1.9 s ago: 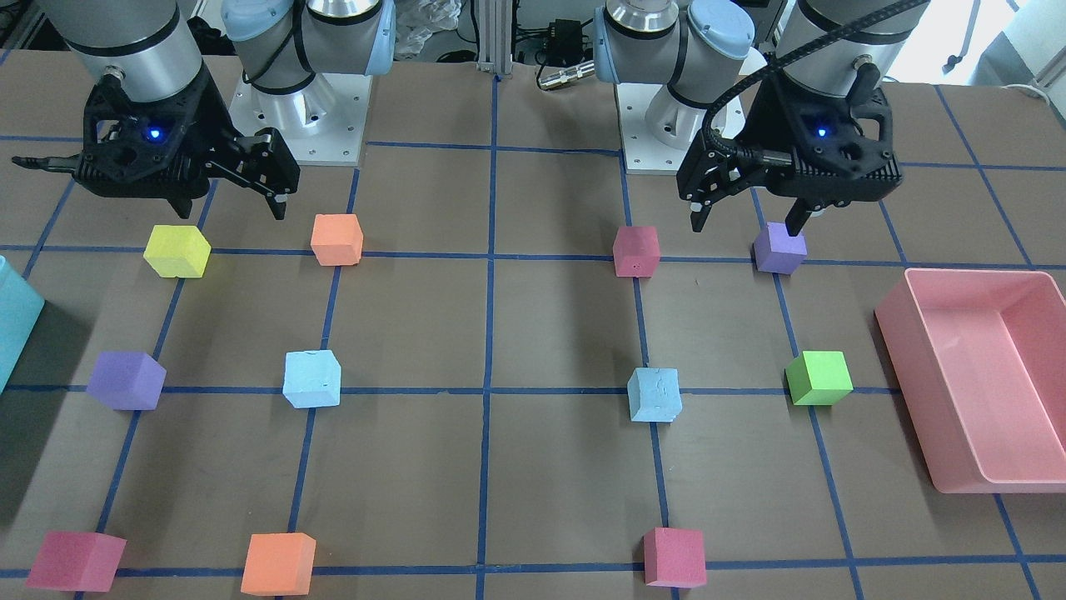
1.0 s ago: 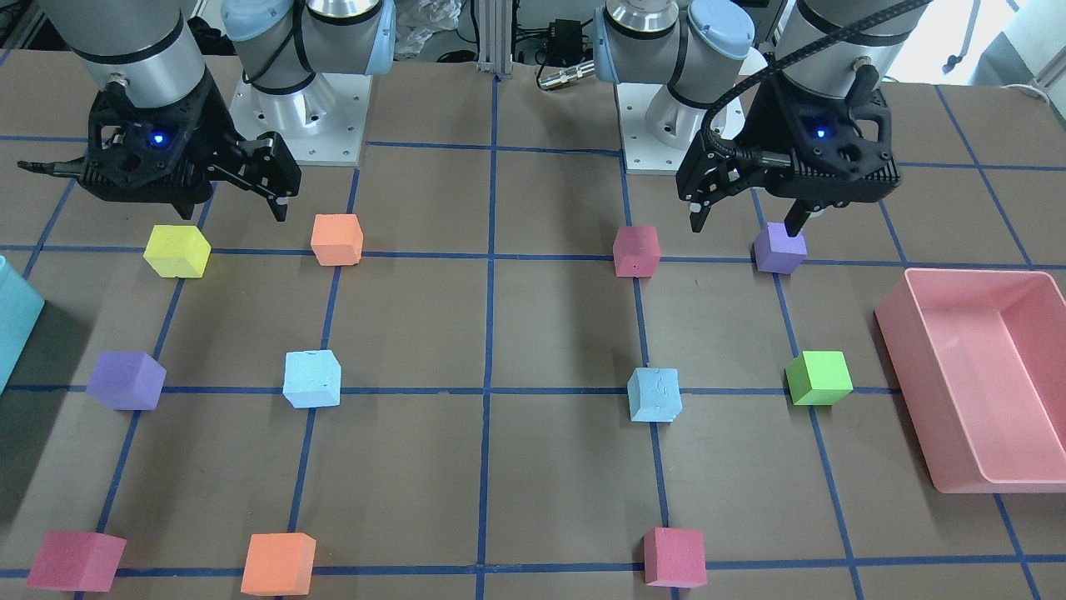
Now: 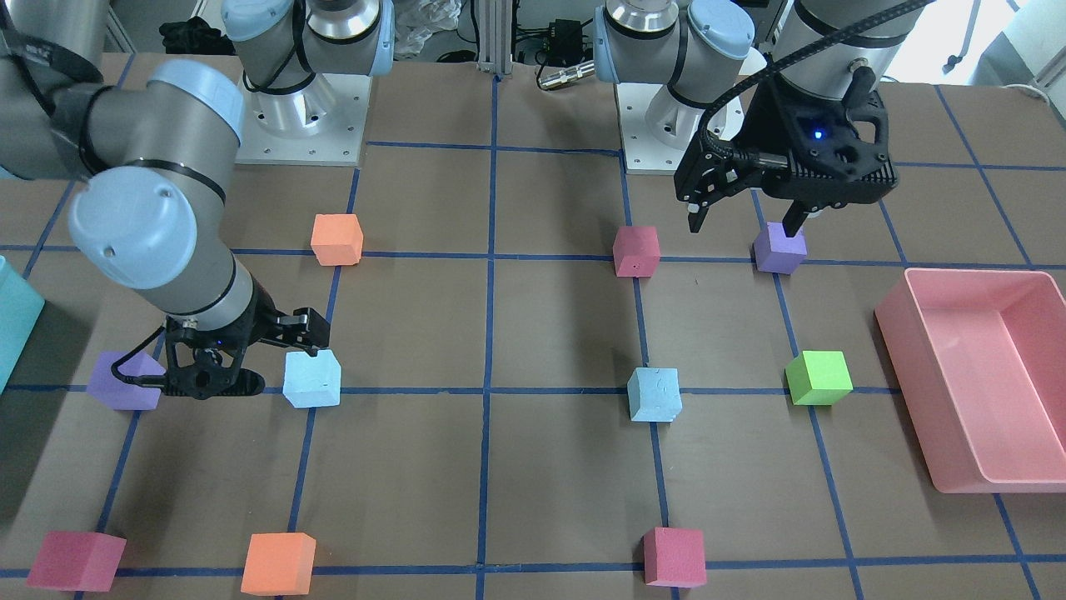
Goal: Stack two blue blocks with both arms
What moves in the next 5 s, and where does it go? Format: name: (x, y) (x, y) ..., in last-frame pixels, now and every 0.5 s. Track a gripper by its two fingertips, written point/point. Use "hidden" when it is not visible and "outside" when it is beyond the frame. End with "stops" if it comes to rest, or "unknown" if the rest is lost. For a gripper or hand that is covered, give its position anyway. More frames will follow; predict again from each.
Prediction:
light blue block: (311, 378) (311, 378) (313, 378) (336, 376) (358, 373) (387, 369) (427, 360) (467, 352) (483, 348) stops
robot's left gripper: (781, 232)/(695, 228) (781, 232)/(695, 228) (781, 232)/(695, 228) (780, 232)/(695, 228) (781, 232)/(695, 228) (781, 232)/(695, 228) (781, 232)/(695, 228) (780, 233)/(694, 229) (781, 232)/(695, 228) (782, 235)/(697, 231) (760, 268)/(681, 264)
robot's right gripper: (314, 348)/(243, 348) (331, 366)/(266, 367) (343, 374)/(281, 376) (345, 393)/(303, 396) (346, 393)/(311, 393) (422, 381)/(387, 378) (479, 362)/(446, 356) (501, 360)/(468, 355) (502, 361)/(470, 357) (505, 363)/(461, 357) (502, 366)/(442, 357)

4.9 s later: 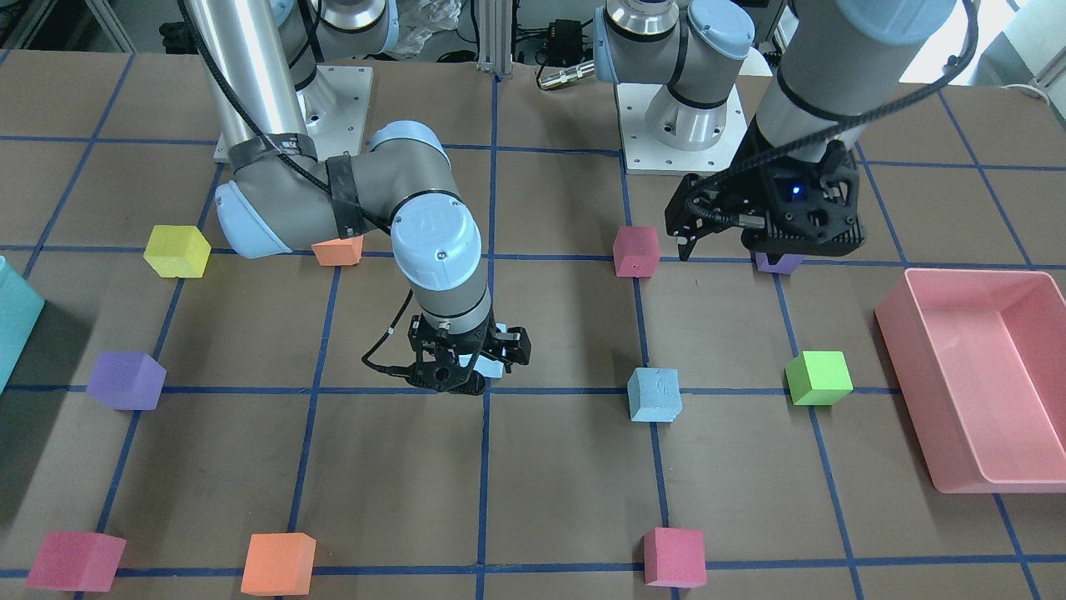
light blue block: (655, 395) (655, 395) (654, 395) (648, 393) (625, 385) (528, 347) hidden hidden hidden hidden (480, 328)
robot's left gripper: (765, 258)/(685, 255) (710, 359)/(644, 354) (689, 398)/(629, 394) (668, 403)/(634, 401) (647, 395)/(611, 394) (547, 350)/(510, 350) (500, 329)/(466, 329) (497, 332)/(464, 331) (492, 348)/(459, 347) (503, 341)/(460, 339) (522, 339)/(457, 336)
robot's right gripper: (507, 366)/(447, 358) (440, 363)/(372, 354) (388, 299)/(312, 292) (371, 253)/(292, 253) (311, 256)/(228, 255) (295, 249)/(212, 246) (303, 248)/(221, 245) (303, 248)/(221, 246) (301, 246)/(220, 243) (306, 241)/(226, 238) (306, 240)/(227, 237)

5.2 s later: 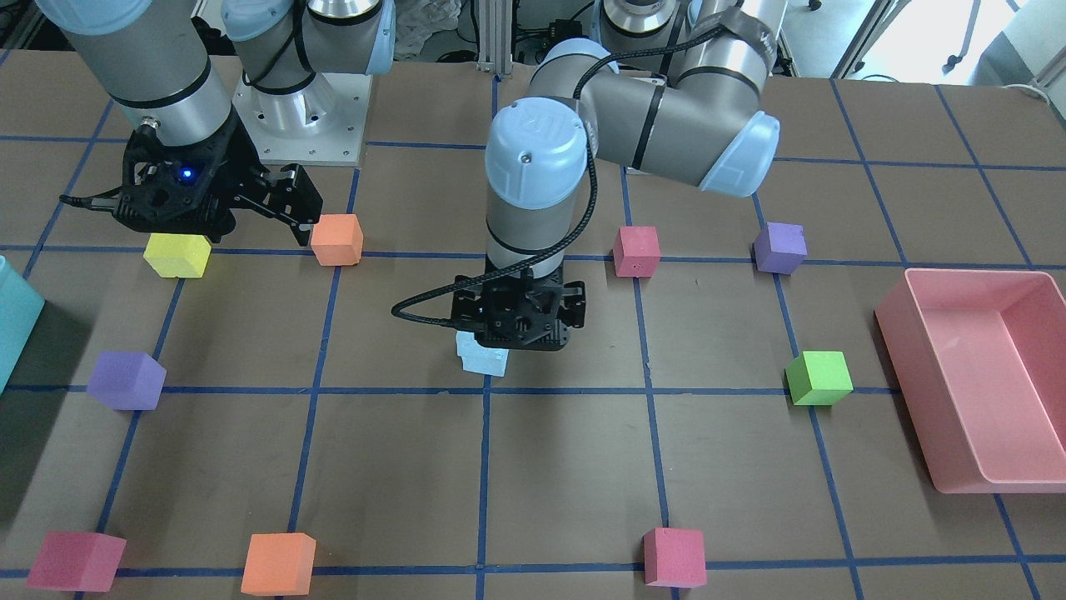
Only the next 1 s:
robot's left gripper: (551, 337)/(482, 334) (718, 294)/(637, 285) (764, 226)/(681, 218)

